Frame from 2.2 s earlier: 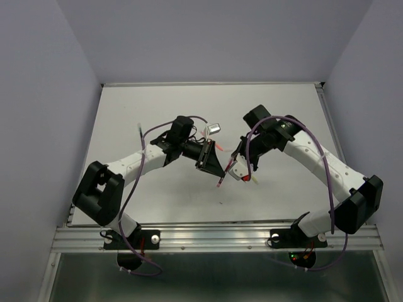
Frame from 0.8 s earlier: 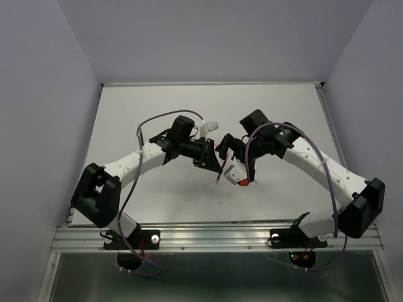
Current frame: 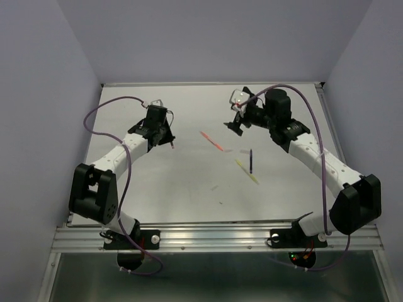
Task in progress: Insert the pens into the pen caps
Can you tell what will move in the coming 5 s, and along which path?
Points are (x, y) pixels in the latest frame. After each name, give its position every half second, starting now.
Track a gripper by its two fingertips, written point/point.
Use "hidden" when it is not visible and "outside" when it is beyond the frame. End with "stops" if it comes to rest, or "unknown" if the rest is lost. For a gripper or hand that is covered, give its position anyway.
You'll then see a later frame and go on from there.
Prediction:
dark pink pen: (169, 133) (155, 136) (145, 138) (144, 138) (144, 138) (144, 138) (144, 138) (144, 138) (144, 138) hidden (144, 138)
robot's left gripper: (169, 138)/(171, 138) (148, 137)/(150, 137) (145, 143)/(147, 143) (143, 141)/(145, 141) (142, 142)/(148, 141) (141, 122)/(159, 118) (189, 109)/(201, 127) (208, 123)/(209, 140) (216, 129)/(214, 146) (212, 135)/(212, 150) (211, 143)/(211, 150)
robot's right gripper: (224, 122)/(233, 100) (247, 96)/(267, 96) (249, 103)/(270, 102) (251, 102)/(273, 102) (252, 103)/(273, 102) (257, 99)/(279, 100) (260, 106)/(281, 109) (260, 115)/(281, 118) (256, 120)/(278, 122) stops

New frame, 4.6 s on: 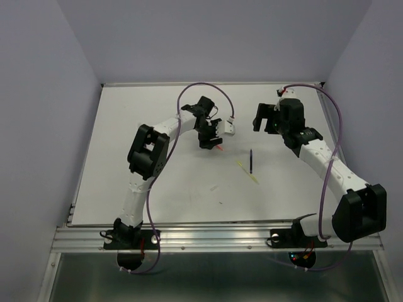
orange pen: (212, 141) (208, 145) (206, 148) (198, 143) (200, 122) (188, 135) (175, 151) (179, 154) (180, 156) stops
robot's left gripper: (212, 138)/(212, 150) (211, 144)/(210, 151) (209, 150)/(209, 150) (202, 145)/(202, 145) (207, 114)/(207, 114) (181, 141)/(181, 141) (175, 145)/(175, 145) (179, 149)/(179, 149) (180, 151)/(180, 151) (177, 151)/(177, 151) (177, 152)/(177, 152)
robot's right gripper: (255, 121)/(276, 122) (254, 122)/(274, 124) (253, 122)/(274, 124) (255, 119)/(276, 119) (262, 115)/(283, 119) (227, 131)/(245, 137) (221, 141)/(235, 147) (225, 145)/(235, 151) (228, 146)/(233, 149) (228, 147)/(231, 149) (227, 148)/(228, 148)

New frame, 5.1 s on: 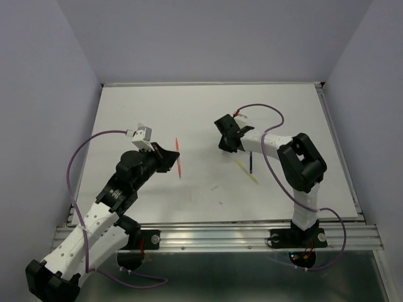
orange pen: (178, 159) (189, 162) (195, 165) (196, 162) stops
translucent orange pen cap: (224, 150) (214, 128) (205, 126) (202, 129) (201, 131) stops
robot's left gripper: (177, 153)/(177, 153) (189, 157)/(189, 157) (196, 160)/(196, 160) (196, 156)/(196, 156) stops
robot's right gripper: (224, 147)/(225, 147) (213, 123)/(214, 123) (202, 118)/(203, 118) (200, 123)/(200, 123) (200, 124)/(200, 123) (199, 124)/(199, 124) stops

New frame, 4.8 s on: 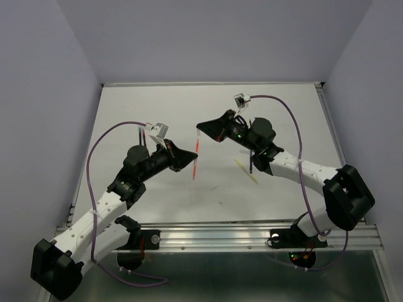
orange pen: (196, 159) (196, 159) (196, 159) (196, 159) (196, 159) (196, 159) (195, 156) (195, 152) (201, 150) (205, 154) (205, 152)
robot's left gripper: (196, 154)/(196, 154) (196, 154)/(196, 154) (196, 154)/(196, 154) (196, 154)/(196, 154) (196, 154)/(196, 154) (196, 153)/(196, 153) (195, 150)/(195, 150) (194, 145)/(194, 145) (193, 130)/(193, 130) (189, 123)/(192, 124) (193, 143)/(205, 148)
robot's right gripper: (197, 124)/(197, 124) (197, 124)/(198, 124) (197, 124)/(198, 124) (197, 124)/(197, 124) (197, 125)/(197, 125) (196, 128)/(197, 128) (199, 128)/(199, 128) (199, 127)/(199, 127) (199, 130)/(199, 130) (202, 130)/(203, 130) (203, 124)/(204, 124)

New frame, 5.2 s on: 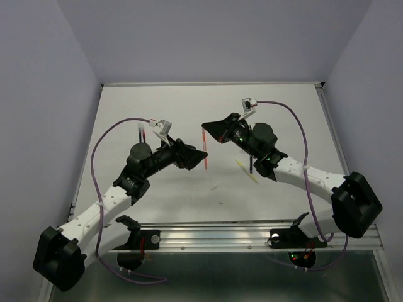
orange pen: (205, 150) (202, 147) (202, 148) (202, 146) (195, 139) (170, 128) (152, 135) (149, 140) stops
translucent orange pen cap: (203, 130) (203, 128) (203, 129) (203, 126) (195, 119) (164, 112) hidden hidden hidden hidden hidden
robot's left gripper: (195, 147)/(207, 153) (205, 152)/(207, 153) (203, 151)/(205, 152) (204, 152)/(206, 153) (203, 144)/(204, 145) (173, 133)/(175, 132) (151, 139)/(154, 138) (148, 143)/(151, 142) (147, 145)/(152, 144) (145, 136)/(156, 133) (169, 133)/(189, 132)
robot's right gripper: (203, 123)/(204, 123) (202, 122)/(203, 122) (203, 124)/(203, 124) (204, 125)/(205, 125) (198, 115)/(212, 113) (219, 103)/(238, 106) (233, 110)/(251, 116) (237, 111)/(255, 118) (237, 112)/(255, 119) (237, 111)/(254, 118) (240, 132)/(260, 135)

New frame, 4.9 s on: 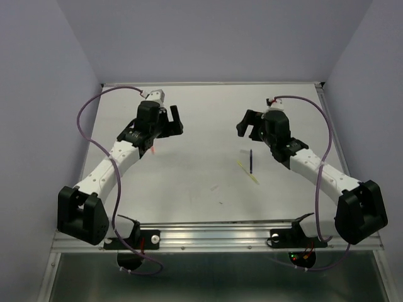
yellow pen: (247, 172) (247, 172) (247, 172) hidden hidden (242, 151) (252, 147) (255, 148) (247, 152) (236, 155) (222, 156)
translucent yellowish pen cap: (215, 187) (215, 187) (215, 187) (215, 187) (215, 187) hidden hidden hidden hidden hidden (209, 125)
robot's left gripper: (162, 129)/(182, 126) (177, 147)/(195, 147) (178, 146)/(195, 146) (178, 146)/(195, 146) (179, 151)/(196, 150) (200, 173)/(217, 181) (214, 177)/(225, 186) (214, 185)/(218, 188) (218, 175)/(218, 175) (199, 118)/(199, 118) (208, 119)/(208, 119)
robot's right gripper: (238, 125)/(258, 128) (242, 166)/(262, 167) (237, 177)/(254, 175) (239, 178)/(248, 177) (239, 178)/(239, 178) (240, 159)/(240, 159) (253, 151)/(254, 151) (257, 152)/(257, 152) (252, 154)/(253, 154) (234, 159)/(235, 159) (223, 159)/(223, 159)

